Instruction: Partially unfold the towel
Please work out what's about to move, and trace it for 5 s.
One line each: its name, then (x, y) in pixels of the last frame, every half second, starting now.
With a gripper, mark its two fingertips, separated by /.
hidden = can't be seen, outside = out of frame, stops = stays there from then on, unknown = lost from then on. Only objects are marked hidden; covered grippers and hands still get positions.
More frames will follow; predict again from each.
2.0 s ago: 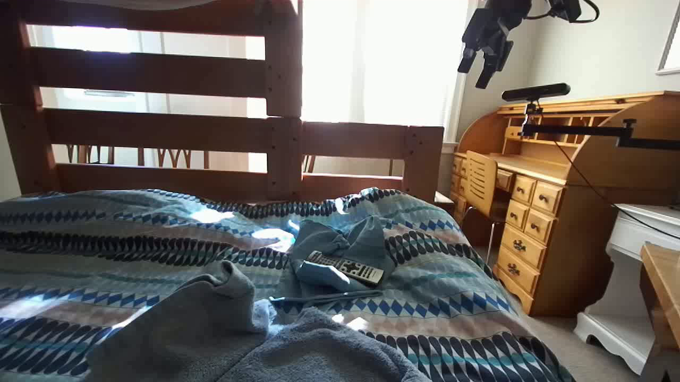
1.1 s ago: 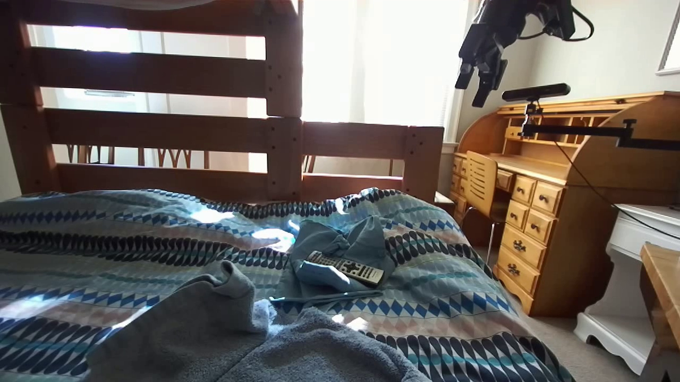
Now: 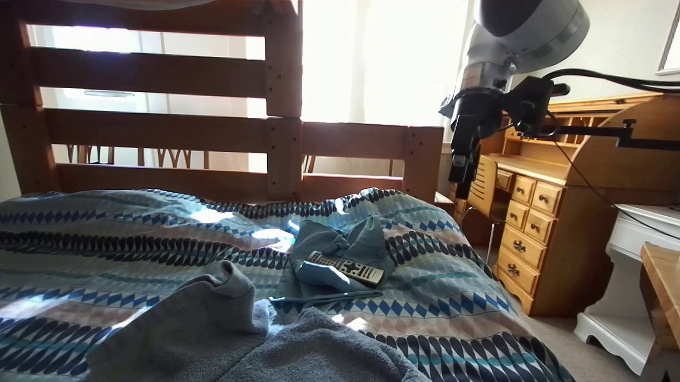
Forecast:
gripper: (462, 199)/(457, 185) (464, 206)/(461, 192) (454, 253)/(461, 248) (405, 272)/(405, 272) (380, 281)/(371, 276) (379, 293)/(372, 291) (389, 315)/(382, 317) (386, 345)/(378, 348) (378, 378)/(369, 381) outside (368, 380)/(367, 380)

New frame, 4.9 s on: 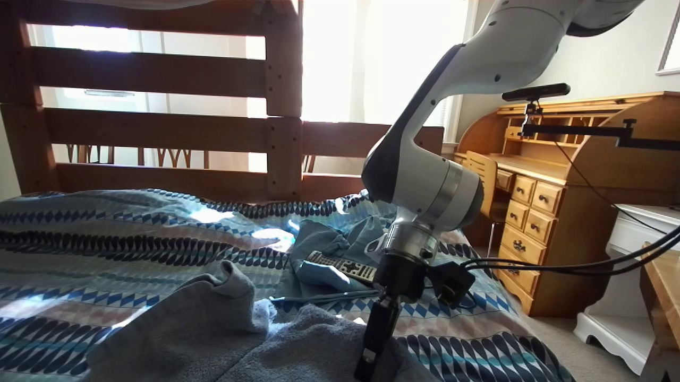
grey towel: (257, 343) (281, 338) (307, 327) (312, 322) (317, 316) (318, 314) (318, 310) (309, 298) (297, 290) (294, 292) (293, 295)
gripper: outside (376, 340)/(375, 341) (371, 288)/(369, 290) (369, 267)/(368, 269) (371, 258)/(370, 260) (371, 253)/(370, 255) (358, 243)/(357, 246) (332, 219)/(332, 221) (323, 207)/(322, 209) (323, 204)/(318, 211) (310, 197)/(292, 204)

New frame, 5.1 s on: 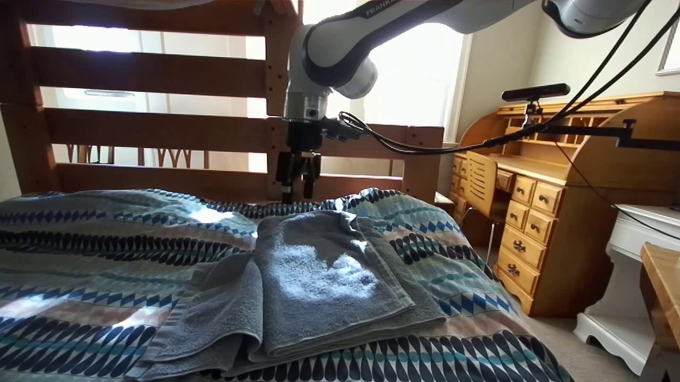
gripper: (308, 199)/(289, 205) (318, 207)/(294, 210) (349, 211)/(322, 214) (350, 211)/(324, 214) (360, 200)/(334, 203) (368, 209)/(342, 213) (359, 218)/(337, 222) (347, 226)/(339, 226) (342, 226)/(340, 226) (357, 210)/(356, 210) (380, 202)/(378, 202)

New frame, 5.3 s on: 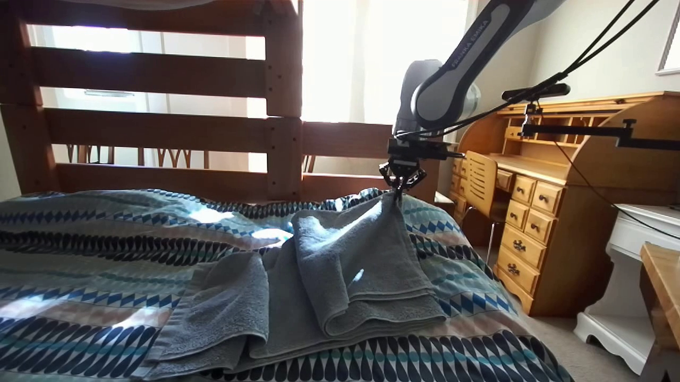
grey towel: (306, 291) (309, 290) (312, 290) (315, 289) (322, 286) (329, 285) stops
gripper: (398, 199)/(397, 199) (426, 196)/(424, 196) (433, 193)/(431, 193) (433, 193)/(432, 193) (443, 172)/(442, 172) (462, 171)/(461, 171) (464, 174)/(463, 175) (466, 175)/(452, 180) (482, 173)/(455, 185) (487, 177)/(456, 191) (483, 185)/(451, 196)

